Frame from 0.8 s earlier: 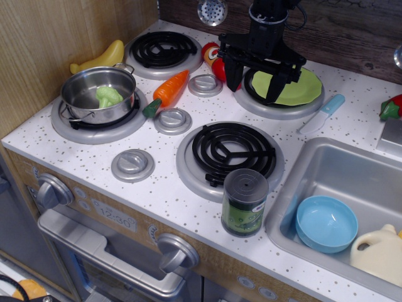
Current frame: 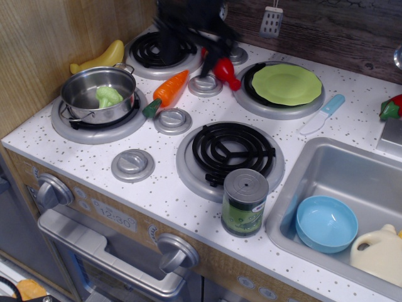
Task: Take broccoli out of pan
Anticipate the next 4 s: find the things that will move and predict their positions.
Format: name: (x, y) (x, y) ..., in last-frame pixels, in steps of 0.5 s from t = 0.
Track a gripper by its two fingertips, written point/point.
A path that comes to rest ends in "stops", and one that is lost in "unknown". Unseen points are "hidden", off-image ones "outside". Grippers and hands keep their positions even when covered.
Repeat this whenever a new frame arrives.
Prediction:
green toy broccoli: (109, 98) (109, 98) (109, 98) (109, 98) (107, 98) (104, 95) (102, 74) (133, 78) (153, 89)
black robot gripper: (168, 64)/(203, 77) (112, 62)/(144, 78) (75, 65)/(106, 82) (82, 80)/(110, 96) (87, 96)/(114, 111) (88, 97)/(112, 109) (87, 76)/(111, 89) (117, 80)/(142, 93) (136, 92)/(163, 106)

